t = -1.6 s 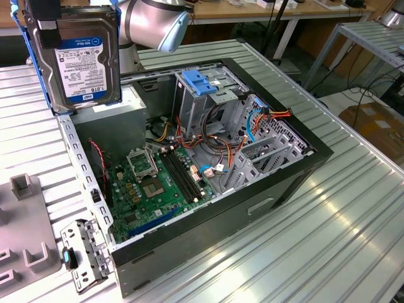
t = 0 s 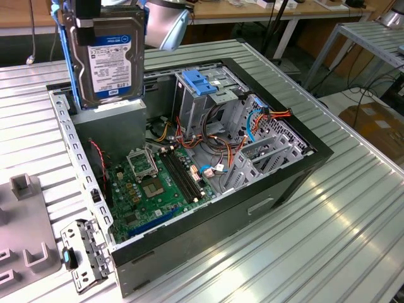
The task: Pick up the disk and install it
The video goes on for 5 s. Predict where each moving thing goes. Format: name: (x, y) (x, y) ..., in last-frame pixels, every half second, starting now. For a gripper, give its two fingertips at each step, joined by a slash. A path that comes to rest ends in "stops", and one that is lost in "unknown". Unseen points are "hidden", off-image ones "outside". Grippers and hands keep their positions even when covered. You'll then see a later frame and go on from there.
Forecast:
hard disk in blue caddy: (105, 56) (115, 55) (125, 55) (133, 55) (136, 58) (137, 59) (137, 60) (138, 60) (140, 63) (143, 67) (146, 71)
gripper: (81, 34)/(87, 44) (96, 33)/(103, 43) (108, 32)/(115, 42) (112, 34)/(119, 43) (115, 37)/(122, 47) (116, 37)/(122, 47) (116, 37)/(122, 47) (116, 38)/(123, 48) (118, 40)/(125, 50) (120, 44)/(128, 54) (123, 48)/(131, 58)

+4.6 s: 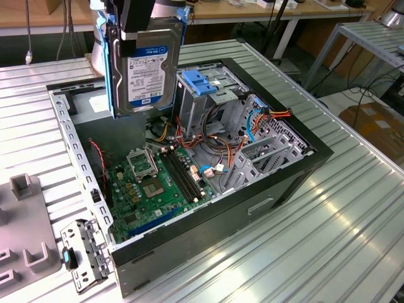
hard disk in blue caddy: (143, 68) (147, 72) (152, 76) (160, 80) (167, 83) (175, 86) (182, 89) (191, 87) (199, 86) (206, 87) (213, 89)
gripper: (121, 45)/(128, 55) (124, 49)/(132, 59) (130, 56)/(138, 67) (135, 63)/(143, 75) (141, 67)/(149, 79) (154, 67)/(163, 79) (163, 67)/(172, 79) (172, 66)/(181, 78) (183, 65)/(193, 76) (191, 64)/(200, 76) (197, 68)/(208, 80)

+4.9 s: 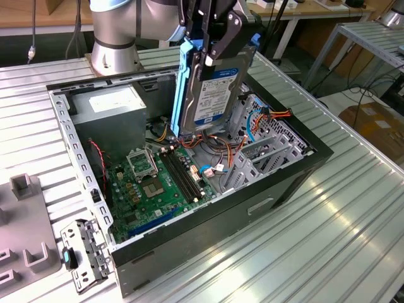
hard disk in blue caddy: (212, 88) (218, 93) (225, 97) (233, 100) (242, 101) (255, 101) (263, 102) (270, 103) (276, 104) (277, 110) (278, 112)
gripper: (196, 67)/(206, 79) (203, 72)/(213, 84) (211, 78)/(222, 90) (218, 80)/(230, 92) (231, 80)/(242, 92) (242, 81)/(254, 92) (253, 83)/(265, 94) (263, 83)/(275, 94) (270, 84)/(282, 95) (273, 90)/(285, 101) (276, 92)/(287, 103)

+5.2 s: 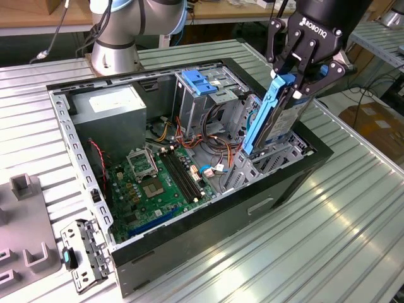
hard disk in blue caddy: (278, 113) (277, 114) (277, 115) (276, 116) (276, 118) (275, 119) (275, 120) (274, 121) (274, 123) stops
gripper: (275, 94)/(287, 105) (275, 96)/(286, 107) (274, 98)/(285, 108) (274, 99)/(285, 109) (273, 100)/(285, 110) (273, 100)/(284, 111) (272, 101)/(284, 112) (272, 103)/(283, 113) stops

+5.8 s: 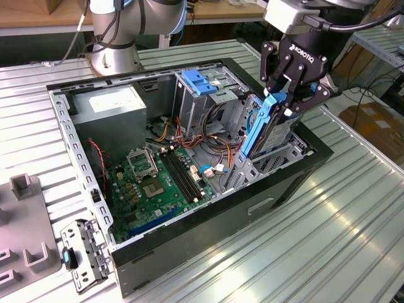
hard disk in blue caddy: (271, 128) (270, 131) (268, 135) (264, 144) (257, 159) (256, 162) stops
gripper: (268, 110)/(279, 121) (266, 115)/(276, 125) (262, 121)/(272, 131) (260, 125)/(270, 135) (259, 123)/(271, 136) (258, 124)/(271, 138) (260, 132)/(265, 138) (261, 137)/(261, 137) stops

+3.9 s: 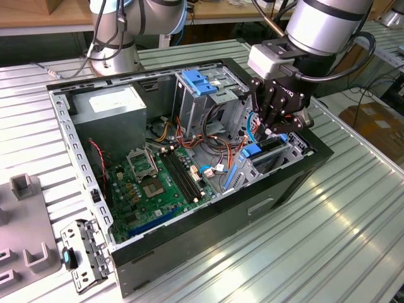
gripper: (261, 137)/(261, 137) (261, 137)/(261, 138) (261, 137)/(261, 138) (265, 136)/(265, 136) (274, 132)/(275, 132) (282, 129)/(282, 129) (284, 128)/(284, 128) (285, 124)/(285, 124) (288, 121)/(288, 122) stops

